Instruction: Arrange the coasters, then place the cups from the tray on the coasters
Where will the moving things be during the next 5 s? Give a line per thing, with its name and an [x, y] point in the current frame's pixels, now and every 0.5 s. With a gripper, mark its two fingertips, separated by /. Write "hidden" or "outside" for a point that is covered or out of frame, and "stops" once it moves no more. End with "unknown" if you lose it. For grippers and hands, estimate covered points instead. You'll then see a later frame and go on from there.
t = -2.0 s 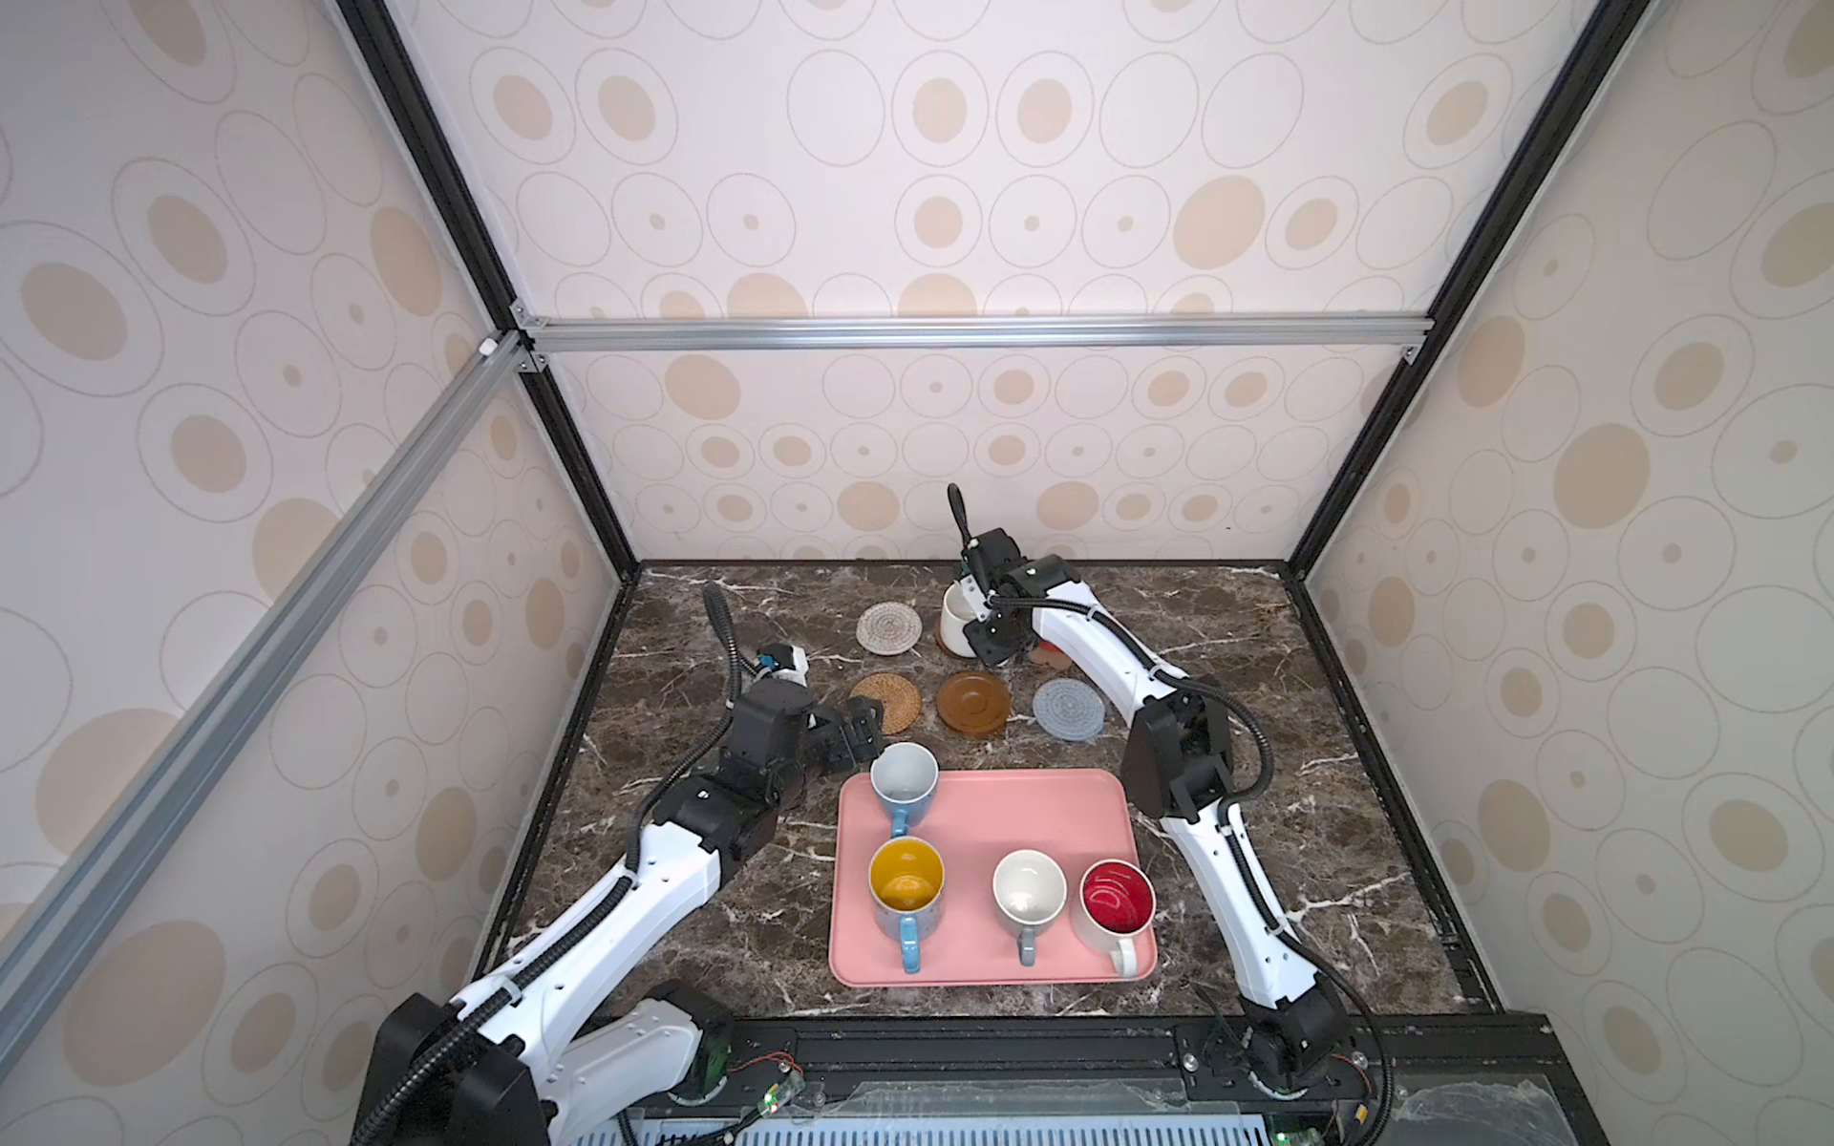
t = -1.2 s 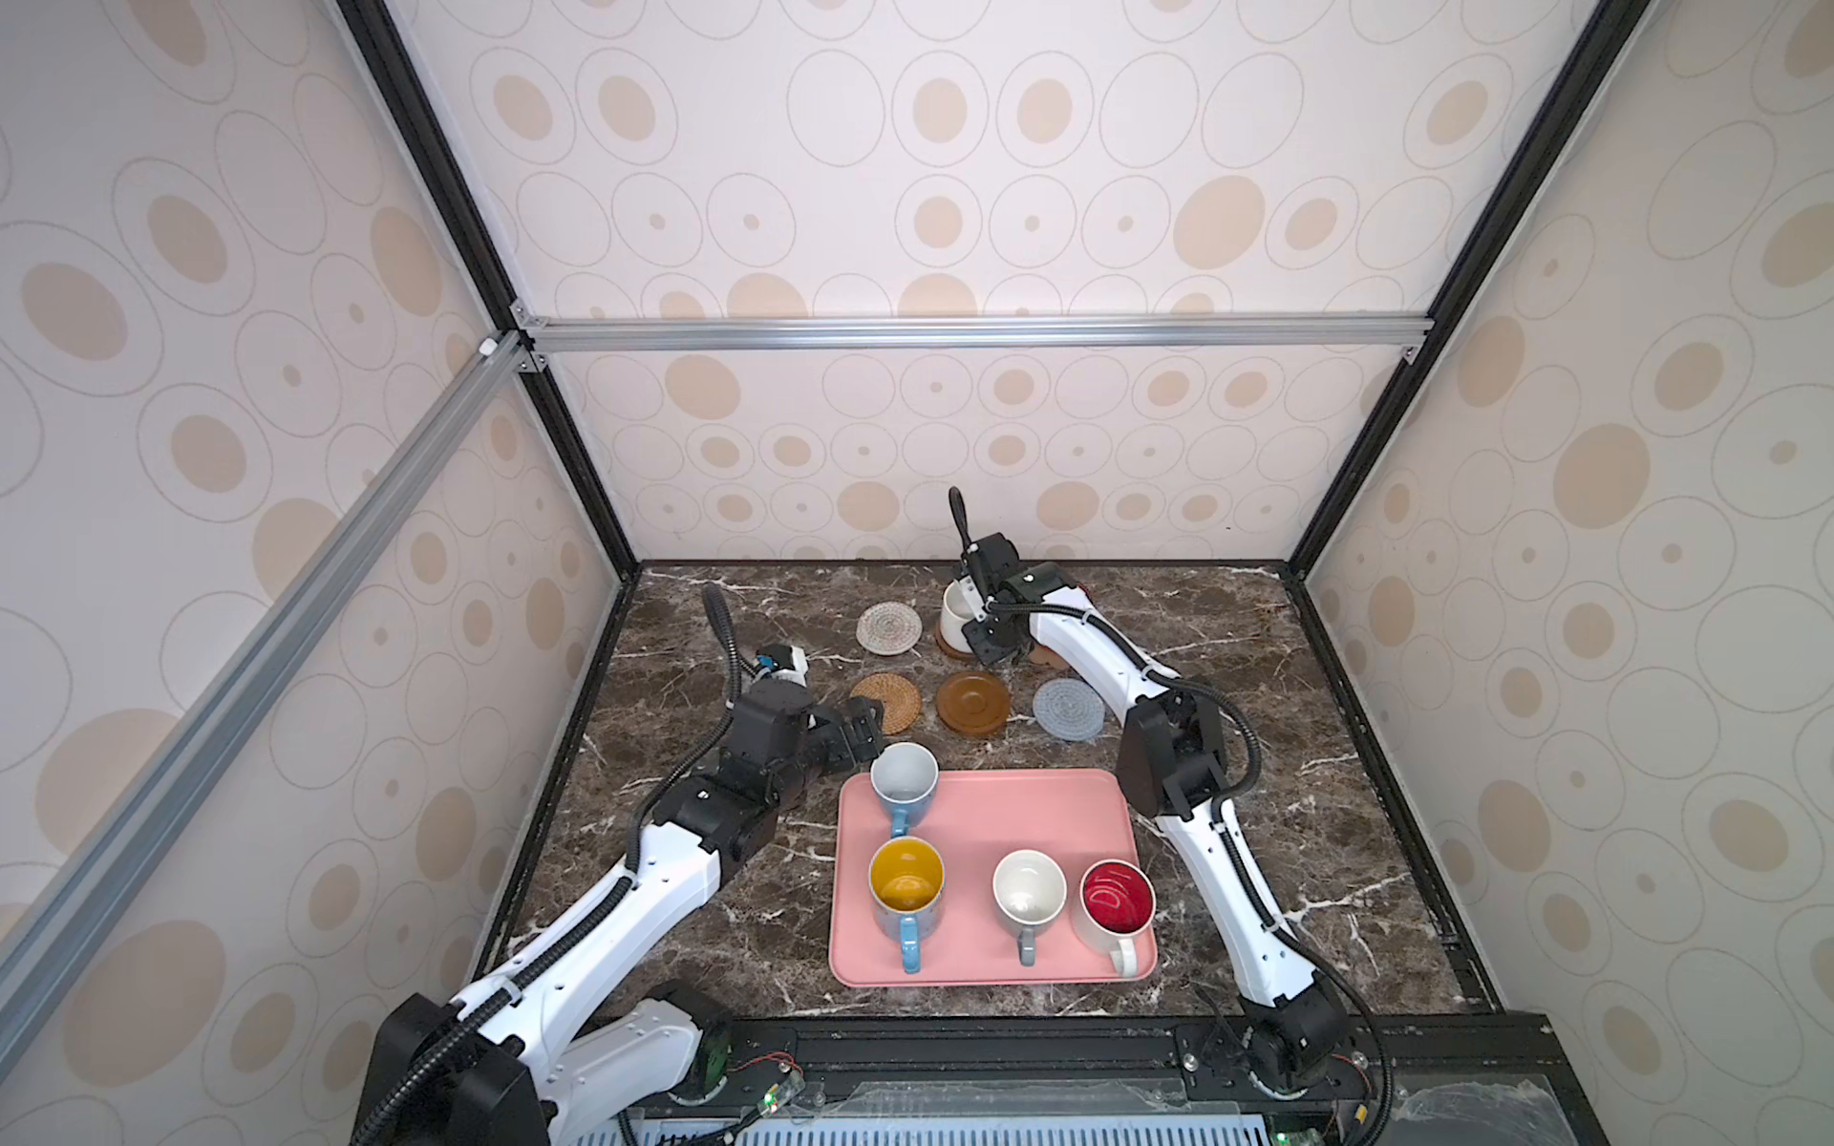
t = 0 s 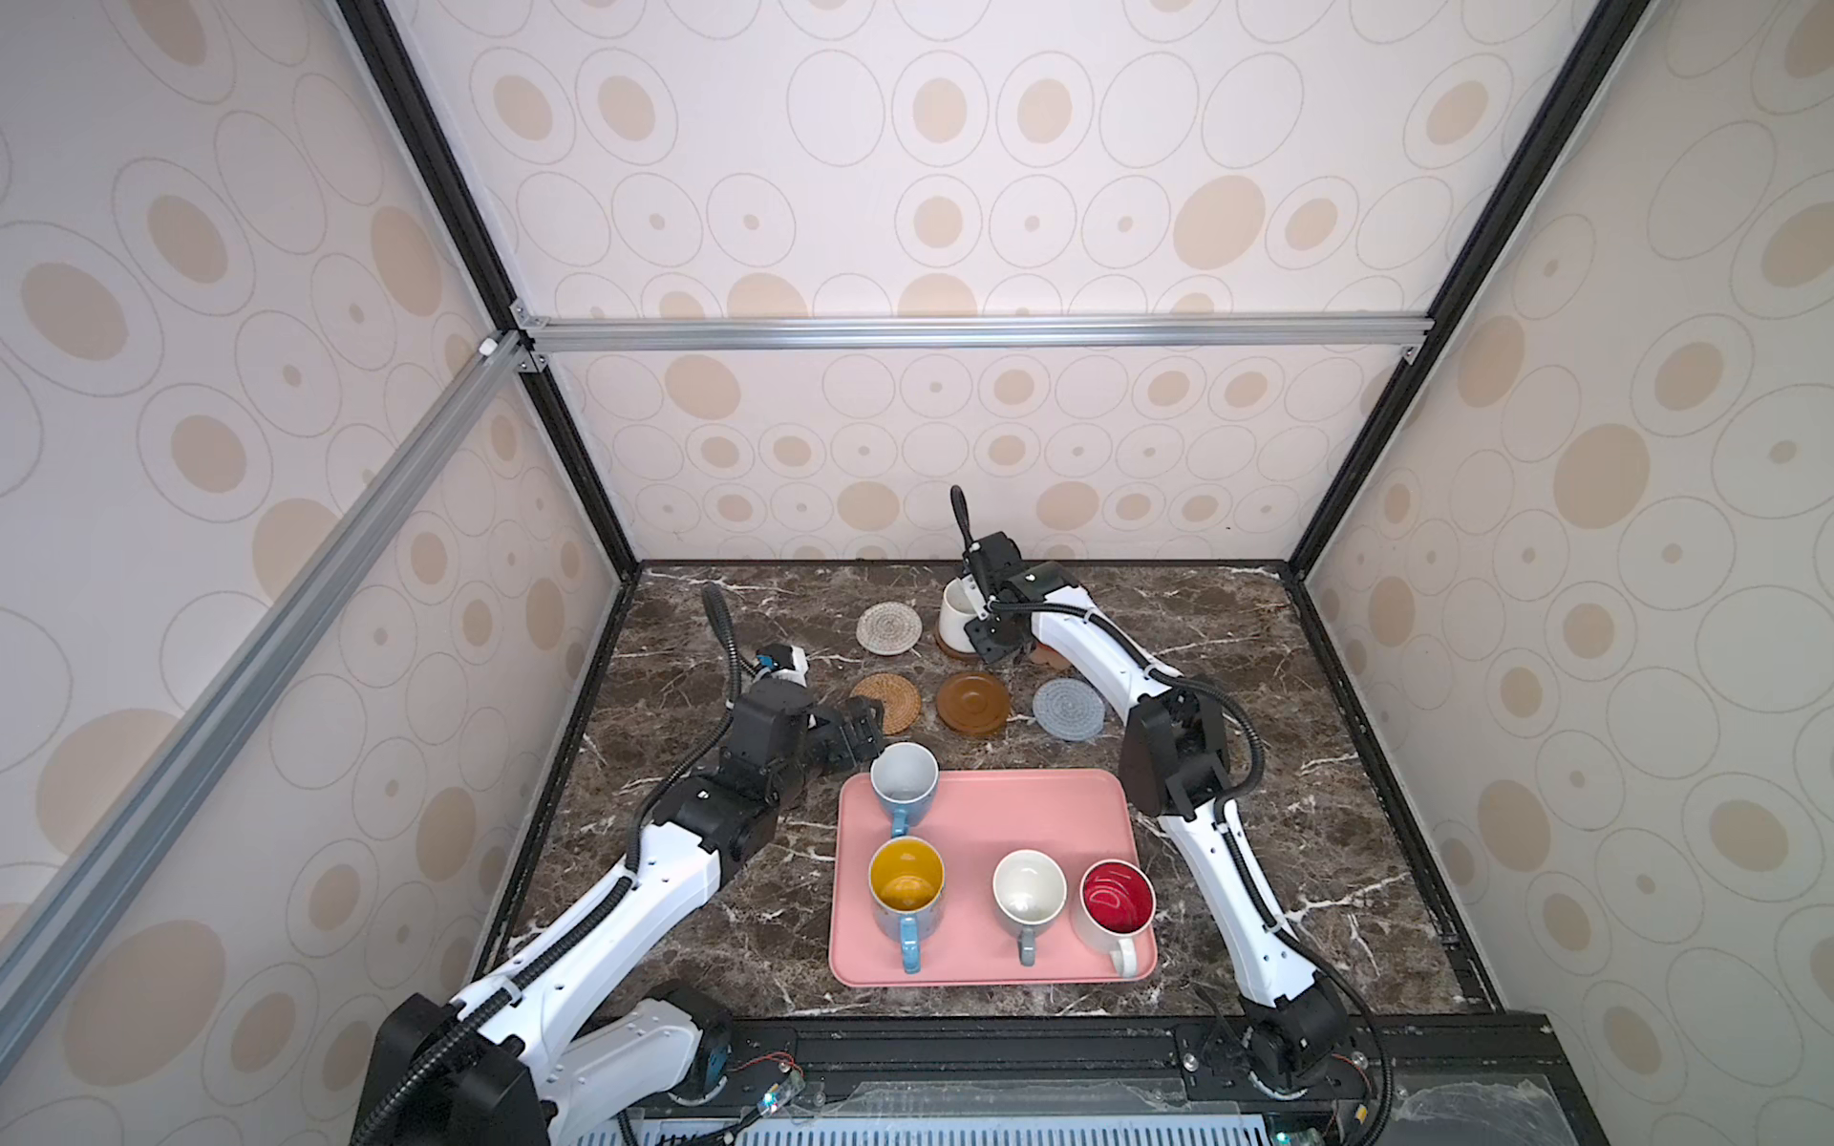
robot's left gripper: [811, 725]/[878, 706] [810, 723]/[878, 705] [808, 729]/[876, 711] [828, 742]/[899, 733] [867, 790]/[937, 787] [876, 809]/[943, 807] [880, 815]/[941, 814] [883, 817]/[935, 816] [886, 817]/[925, 818] stops
robot's right gripper: [983, 648]/[1005, 635] [989, 619]/[1017, 604] [1018, 614]/[1049, 598] [1061, 656]/[1095, 639] [1076, 694]/[1111, 678] [1085, 710]/[1120, 695] stops

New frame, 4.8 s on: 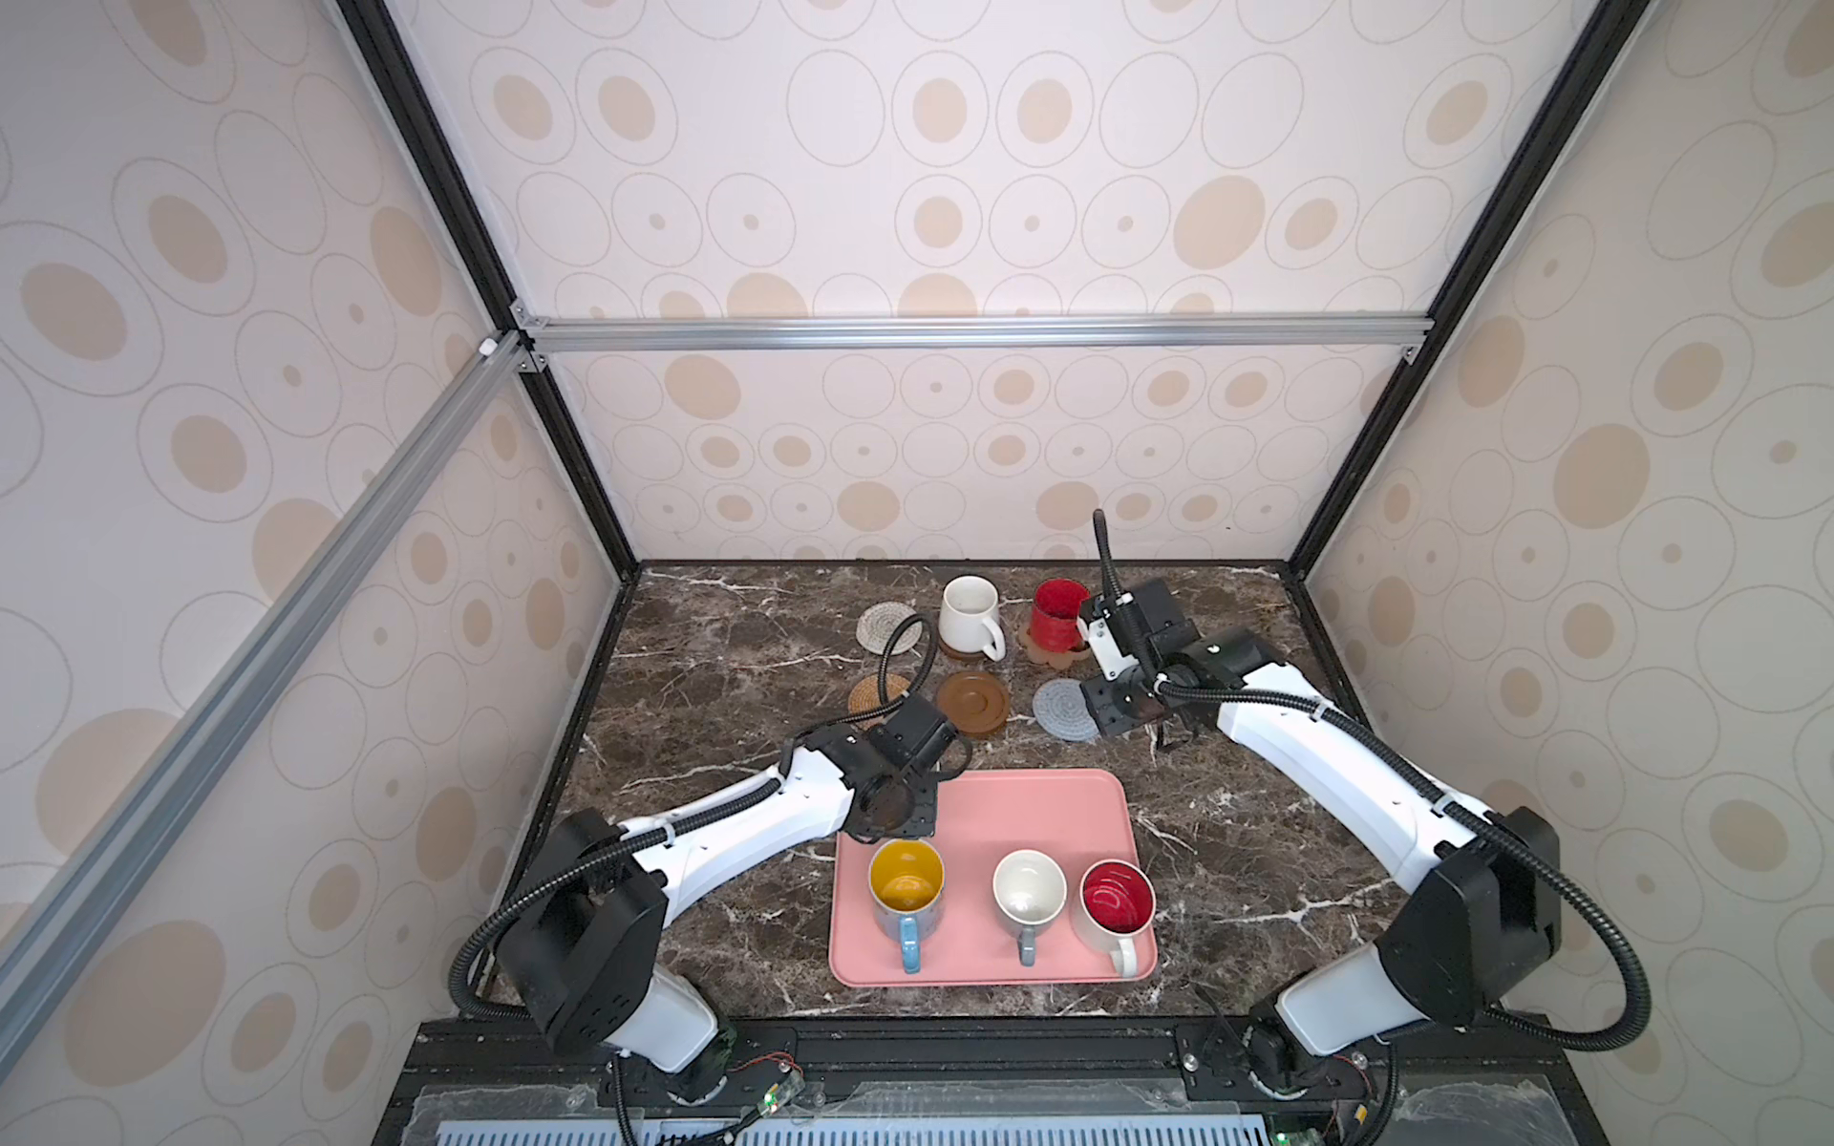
robot's left gripper: [897, 817]/[913, 818] [900, 813]/[912, 814] [901, 810]/[913, 811] [899, 803]/[911, 803] [894, 762]/[906, 761] [888, 698]/[898, 696] [893, 632]/[903, 628] stops

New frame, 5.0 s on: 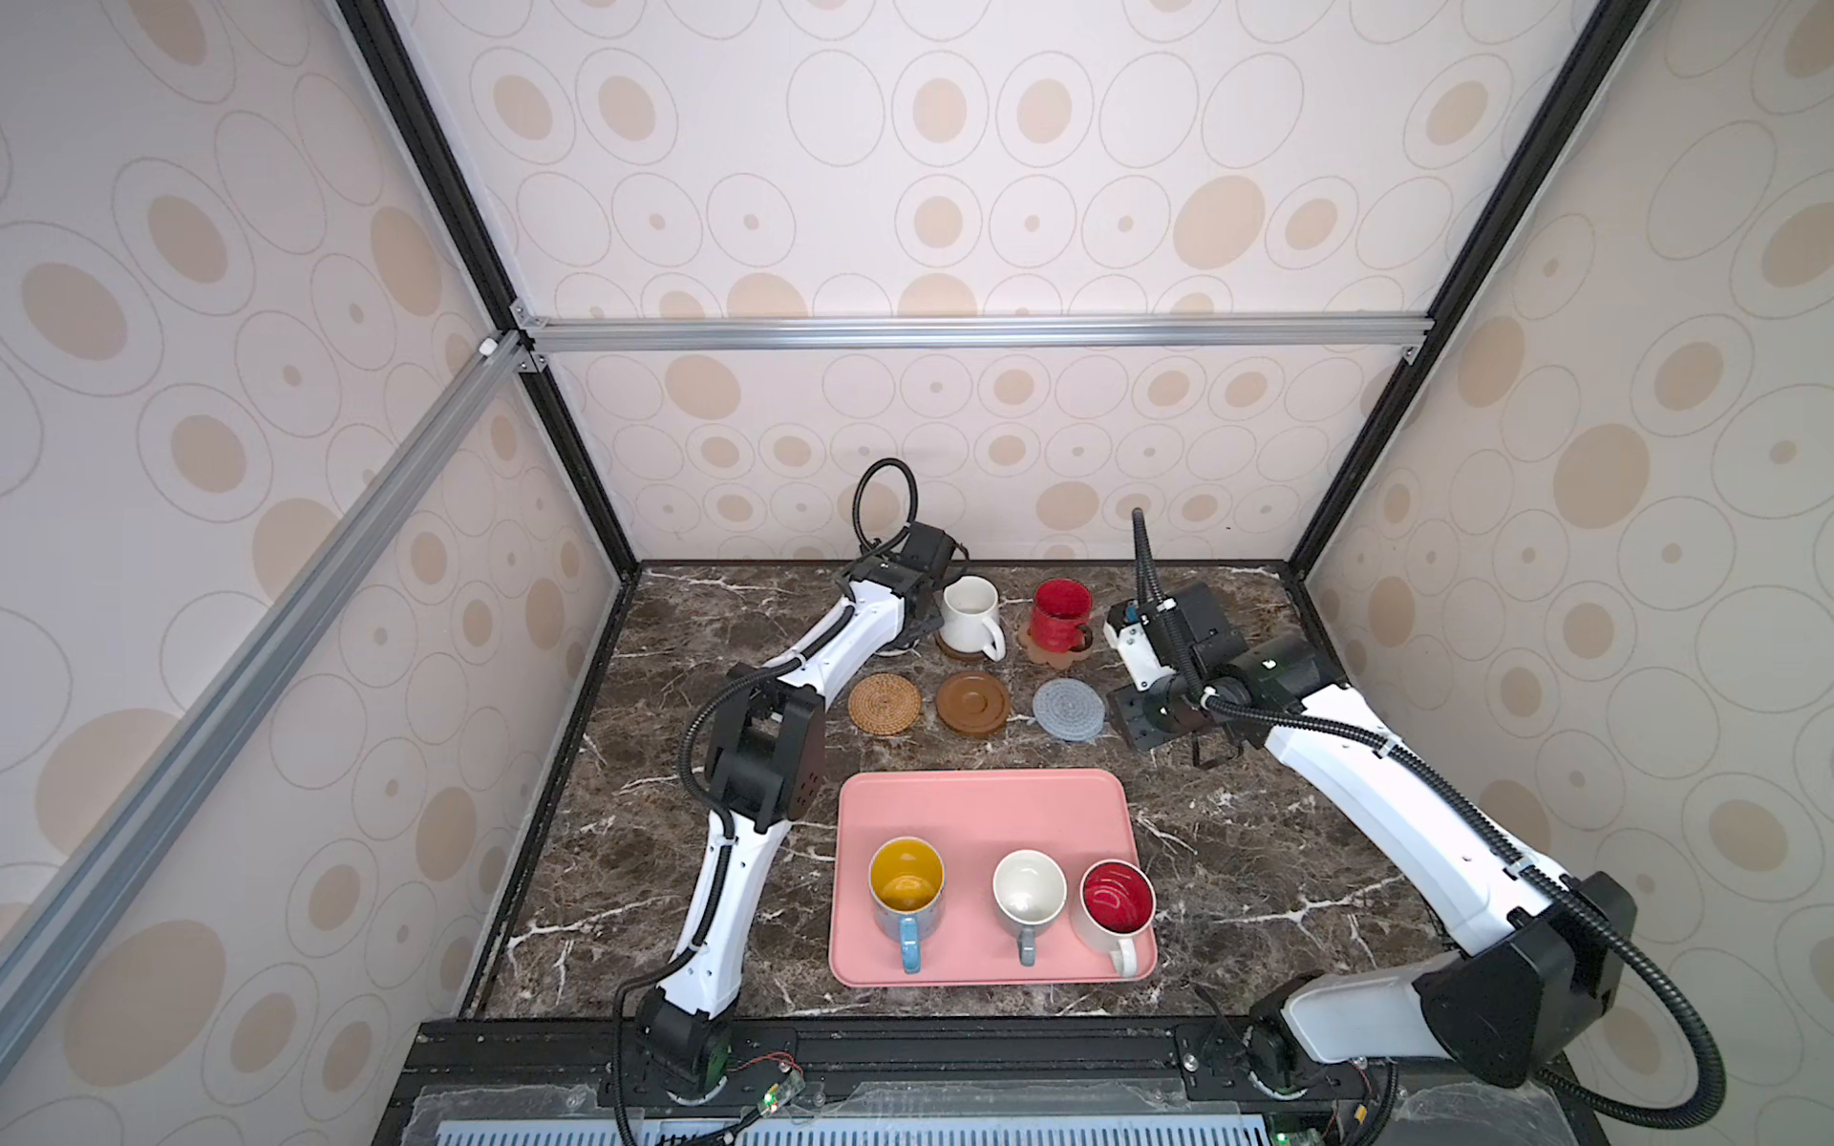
robot's left gripper: [889, 628]/[904, 622] [897, 627]/[919, 618] [900, 627]/[926, 616] [895, 630]/[929, 619] [869, 686]/[908, 676] [851, 717]/[891, 709] [858, 731]/[900, 725] stops
robot's right gripper: [1113, 722]/[1150, 708] [1114, 722]/[1151, 708] [1114, 722]/[1151, 708] [1117, 728]/[1155, 716] [1121, 742]/[1161, 736] [1118, 766]/[1160, 766] [1118, 771]/[1161, 772] [1112, 779]/[1154, 780] [1123, 819]/[1168, 817] [1143, 882]/[1190, 882] [1134, 901]/[1180, 901]

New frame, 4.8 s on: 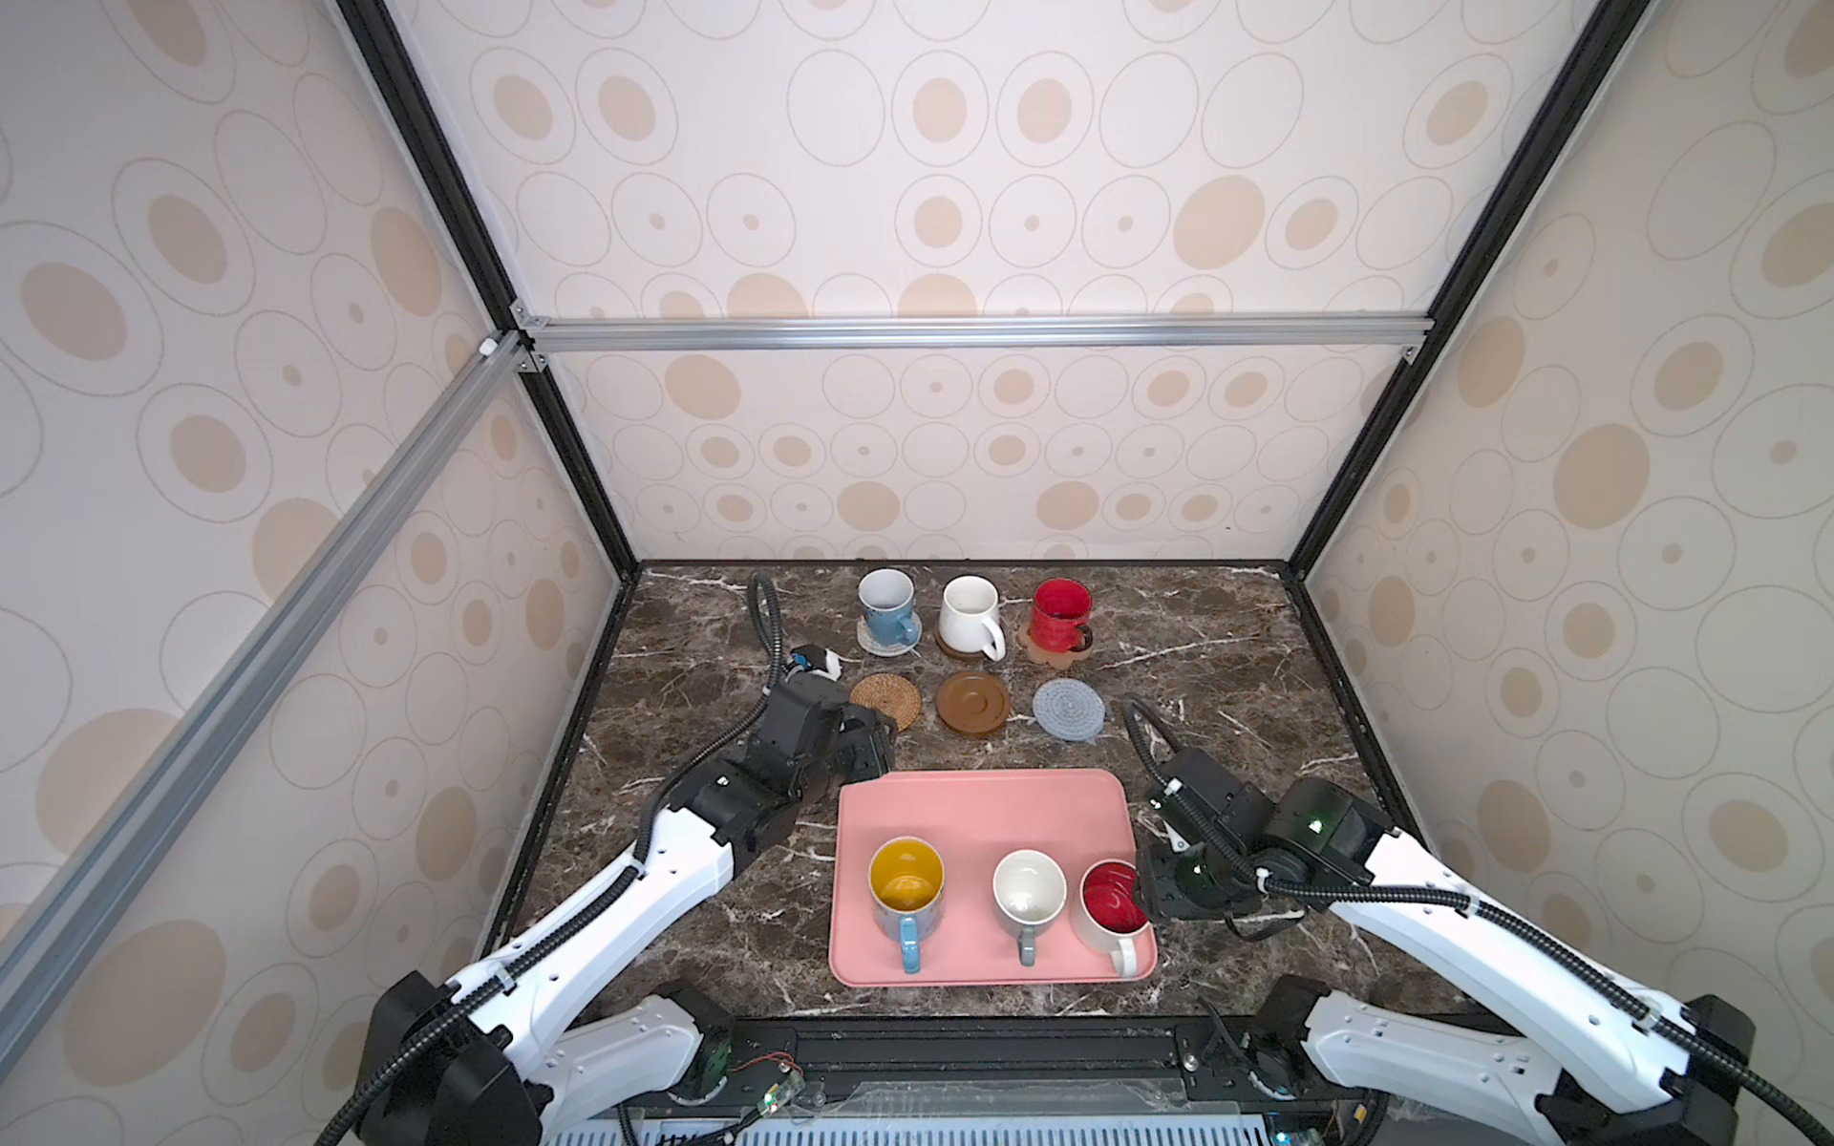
white mug with red interior: [1115, 908] [1115, 908] [1115, 908] [1115, 908] [1115, 908] hidden hidden hidden hidden [1097, 854] [1091, 802]
robot's left gripper: [852, 736]/[895, 726] [849, 735]/[895, 725] [832, 742]/[878, 730] [824, 748]/[871, 735] stops
robot's right gripper: [1137, 897]/[1184, 897] [1121, 909]/[1167, 907] [1058, 907]/[1103, 897] [1086, 917]/[1133, 909] [1118, 951]/[1165, 945] [1111, 951]/[1145, 947] [1118, 941]/[1132, 939] [1119, 933]/[1132, 931] [1113, 912]/[1127, 909] [1116, 885]/[1128, 880] [1108, 842]/[1120, 838]

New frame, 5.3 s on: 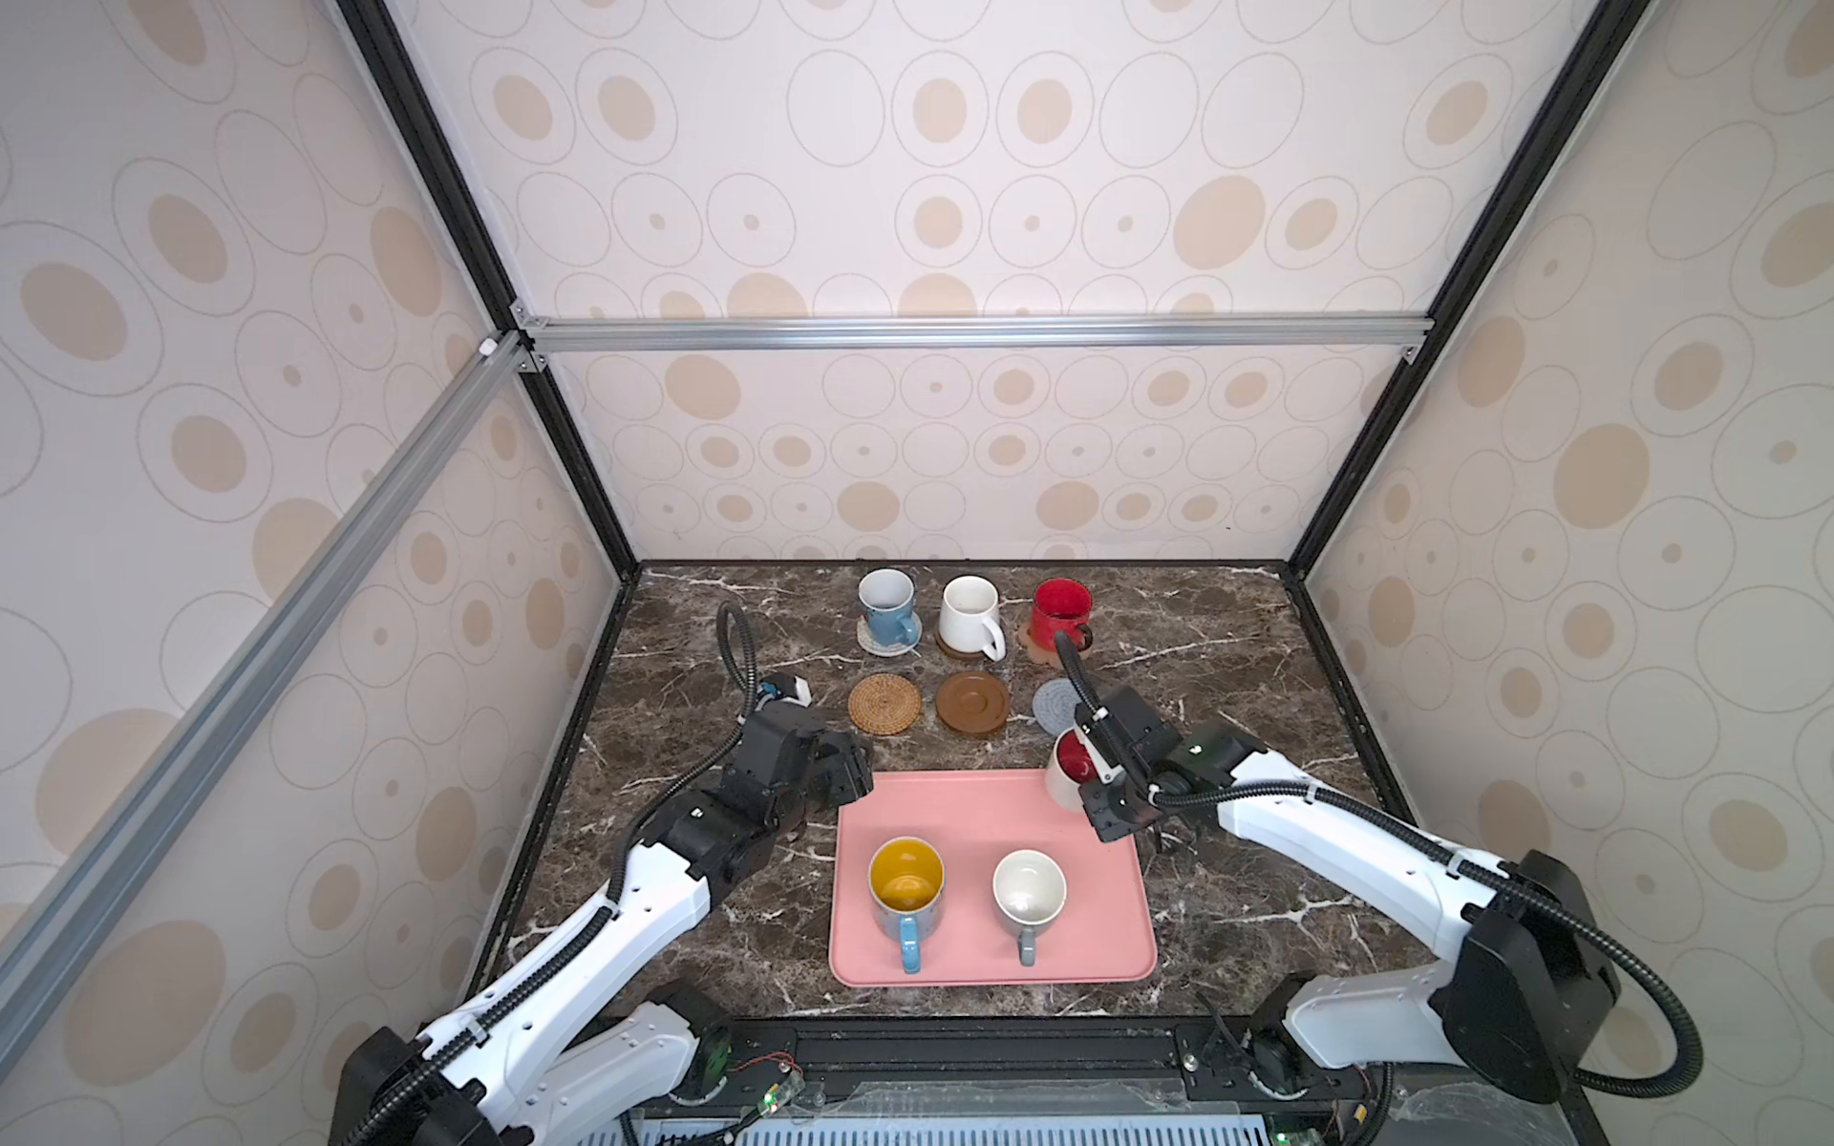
white mug with red interior: [1080, 771] [1075, 716] [1075, 692] stops
robot's right gripper: [1102, 809]/[1113, 805] [1095, 752]/[1106, 748] [1089, 715]/[1099, 712] [1091, 715]/[1100, 712] [1091, 720]/[1100, 717] [1092, 720]/[1101, 717] [1084, 720]/[1108, 712] [1091, 696]/[1121, 686] [1109, 702]/[1143, 695] [1113, 736]/[1149, 733] [1122, 760]/[1162, 763]

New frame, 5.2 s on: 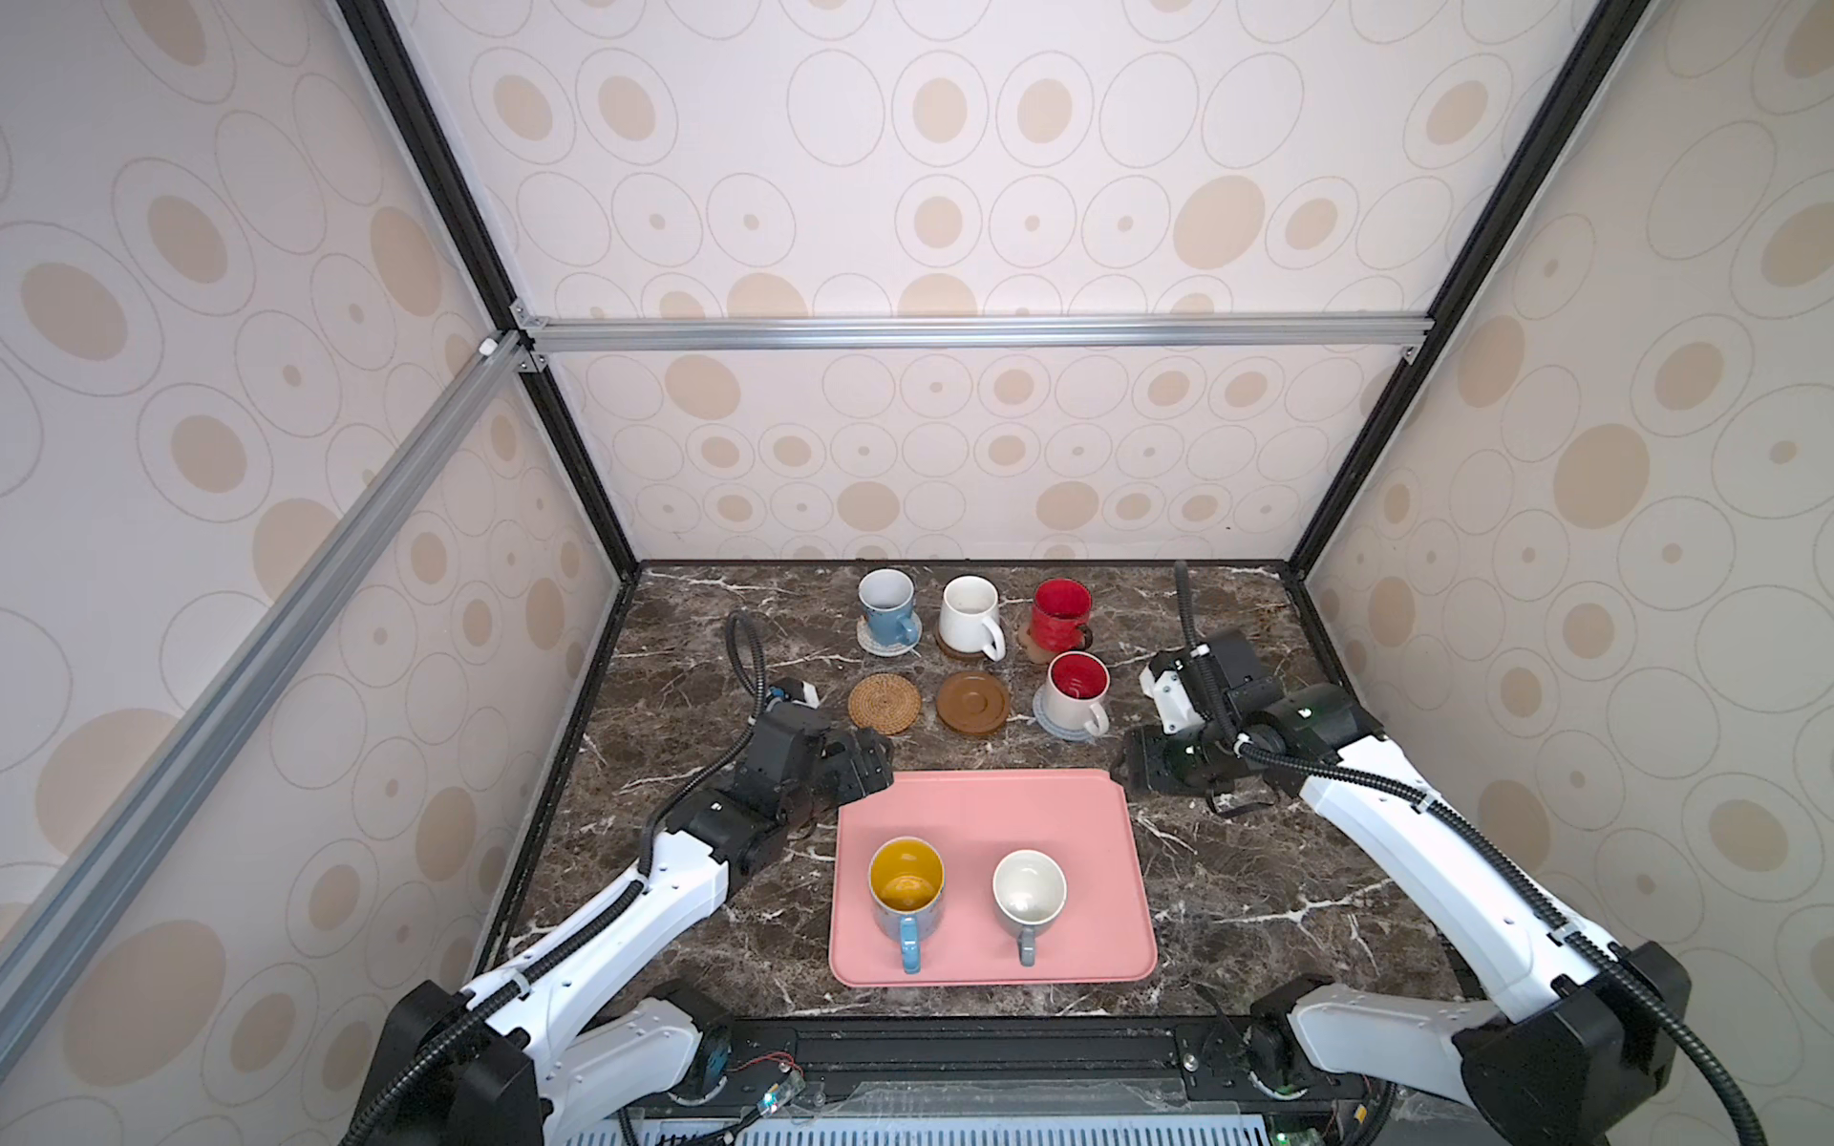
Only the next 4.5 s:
robot's right gripper: [1112, 774]/[1154, 777] [1090, 829]/[1136, 831] [1047, 883]/[1097, 877] [1023, 935]/[1073, 922] [1014, 947]/[1065, 932] [1023, 947]/[1073, 932] [1030, 938]/[1076, 924] [1035, 932]/[1071, 922] [1040, 917]/[1064, 910] [1043, 911]/[1056, 907]

